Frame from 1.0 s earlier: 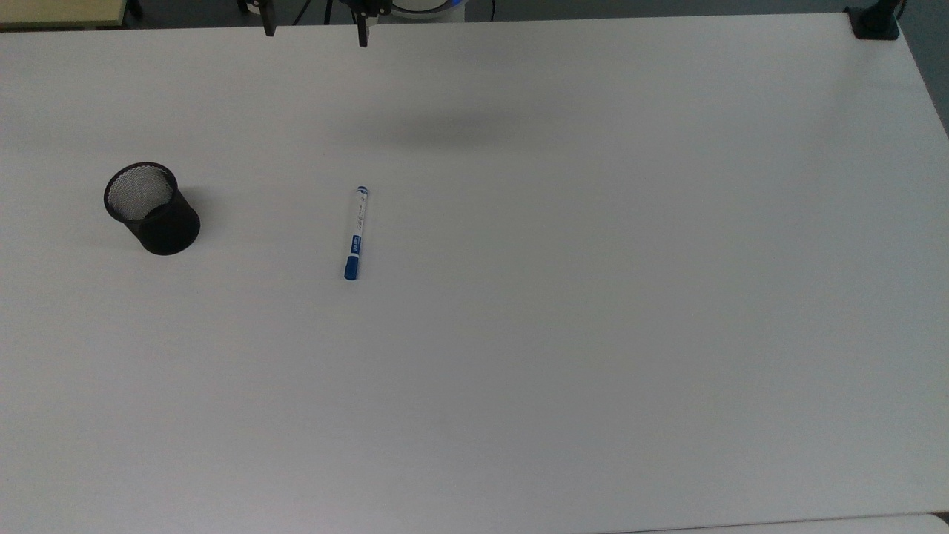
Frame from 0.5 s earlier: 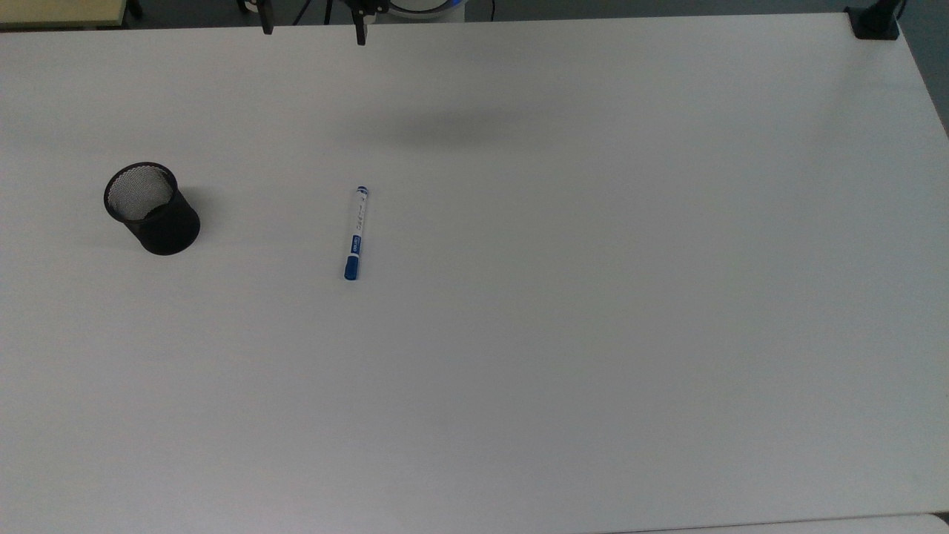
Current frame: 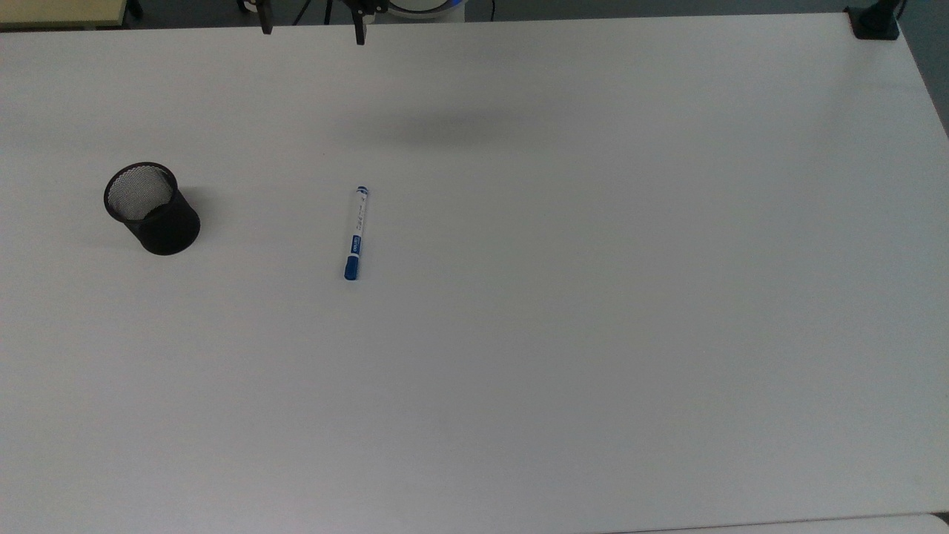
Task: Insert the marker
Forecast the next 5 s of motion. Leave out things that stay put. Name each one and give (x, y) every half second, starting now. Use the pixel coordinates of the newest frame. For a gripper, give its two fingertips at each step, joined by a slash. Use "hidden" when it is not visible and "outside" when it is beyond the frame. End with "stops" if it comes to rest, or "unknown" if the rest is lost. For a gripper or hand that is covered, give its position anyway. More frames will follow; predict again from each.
blue and white marker: (356, 233) (356, 233) (356, 233) (356, 233) (356, 233) (356, 233) (349, 230) (274, 201) (146, 151) (108, 181) (116, 205)
gripper: (271, 28)/(355, 37) (242, 84)/(323, 83) (248, 168)/(323, 166) (298, 231)/(350, 235) (317, 256)/(366, 262) (331, 270)/(372, 274) (347, 278)/(359, 279) (246, 232)/(259, 236) (98, 170)/(113, 174) (62, 199)/(76, 204) (79, 228)/(92, 233)

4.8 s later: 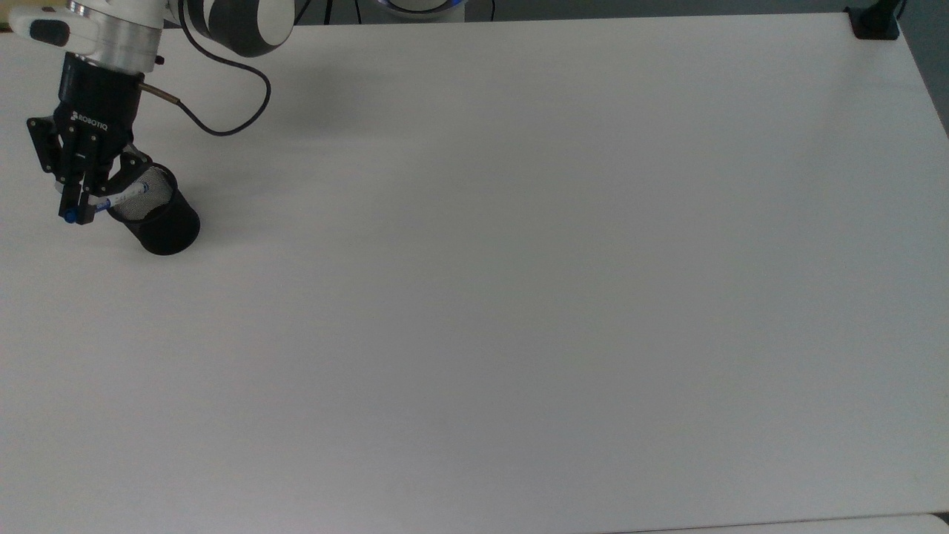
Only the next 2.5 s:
blue and white marker: (108, 202) (131, 211) (147, 211) stops
gripper: (68, 220)/(81, 225) (88, 228)/(106, 235) (52, 187)/(117, 213) (120, 105)/(194, 126) (249, 54)/(327, 66) (265, 58)/(345, 71)

